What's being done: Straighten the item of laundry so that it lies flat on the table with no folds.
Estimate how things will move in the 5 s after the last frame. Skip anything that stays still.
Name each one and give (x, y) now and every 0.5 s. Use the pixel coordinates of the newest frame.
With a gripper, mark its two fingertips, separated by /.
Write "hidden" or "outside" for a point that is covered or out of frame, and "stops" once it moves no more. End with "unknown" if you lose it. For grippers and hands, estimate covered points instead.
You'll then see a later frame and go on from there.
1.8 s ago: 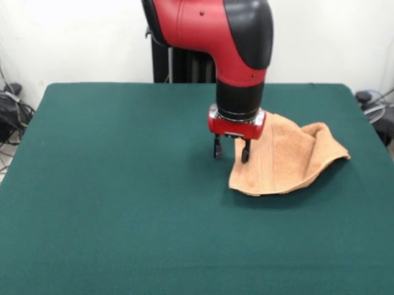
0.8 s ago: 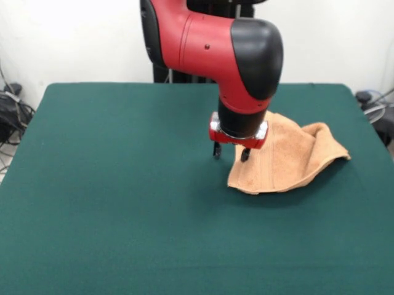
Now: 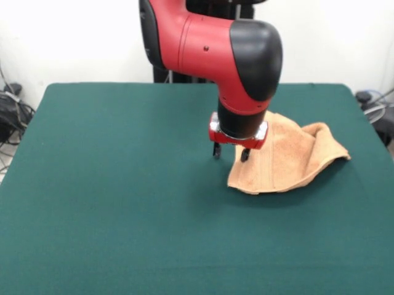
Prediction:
gripper: (242, 160)/(222, 157) (242, 159)/(222, 156) (241, 157)/(222, 153) (239, 159)/(219, 155) (239, 159)/(219, 156) (239, 159)/(219, 155) (241, 157)/(220, 154) (241, 160)/(220, 156) (235, 184)/(213, 179) (235, 189)/(213, 184) (233, 187)/(212, 182)

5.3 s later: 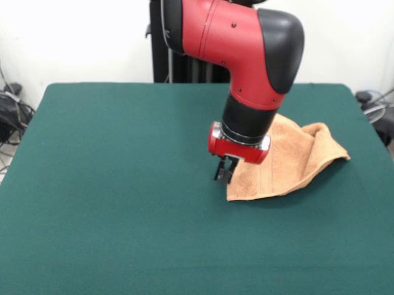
gripper: (225, 183)/(221, 182) (217, 182)/(217, 182) (218, 181)/(218, 181) (224, 179)/(204, 173) (226, 178)/(205, 173) (230, 164)/(210, 159) (231, 158)/(211, 153) (234, 161)/(214, 155) (251, 169)/(230, 163) (247, 176)/(226, 170) (243, 179)/(222, 172)

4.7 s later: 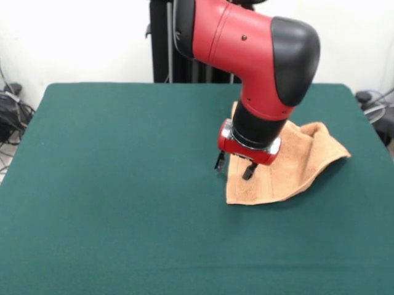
gripper: (243, 178)/(223, 172) (243, 179)/(222, 172) (242, 181)/(222, 174) (242, 181)/(222, 175) (242, 182)/(222, 176) (242, 182)/(222, 177) (242, 182)/(222, 177) (242, 183)/(222, 178) (240, 182)/(238, 182) (240, 182)/(238, 182) (241, 183)/(223, 179)

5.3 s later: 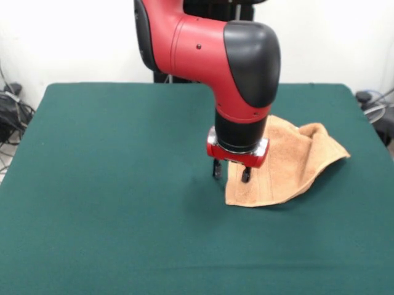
orange towel: (276, 156) (276, 156) (277, 156) (277, 156) (277, 156) (277, 156) (276, 156) (271, 155) (261, 156) (248, 158) (240, 160)
gripper: (243, 183)/(222, 178) (243, 183)/(231, 181) (240, 183)/(239, 183) (240, 183)/(239, 183) (240, 182)/(240, 182) (240, 181)/(239, 181) (240, 181)/(239, 181) (235, 178)/(234, 178) (219, 171)/(218, 171) (199, 170)/(199, 170) (188, 176)/(187, 176)

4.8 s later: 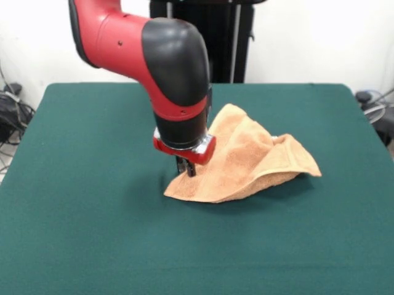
gripper: (189, 175)/(188, 175) (187, 176)/(187, 176) (188, 176)/(187, 175) (190, 172)/(189, 171) (190, 168)/(189, 168) (189, 168)/(188, 168) (181, 169)/(180, 169) (179, 169)/(179, 169) (180, 169)/(178, 169) (190, 171)/(170, 168) (192, 169)/(172, 166)

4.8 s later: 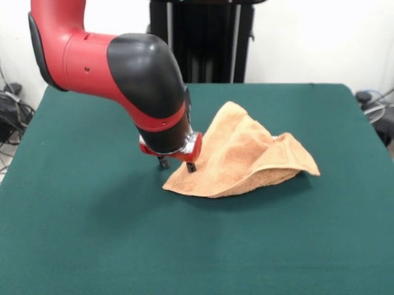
gripper: (190, 171)/(171, 168) (205, 153)/(184, 151) (229, 131)/(206, 129) (248, 131)/(225, 129) (263, 144)/(243, 141) (262, 140)/(241, 136) (263, 131)/(243, 127) (267, 115)/(245, 110) (258, 118)/(237, 113) (261, 139)/(240, 134) (262, 150)/(241, 145)

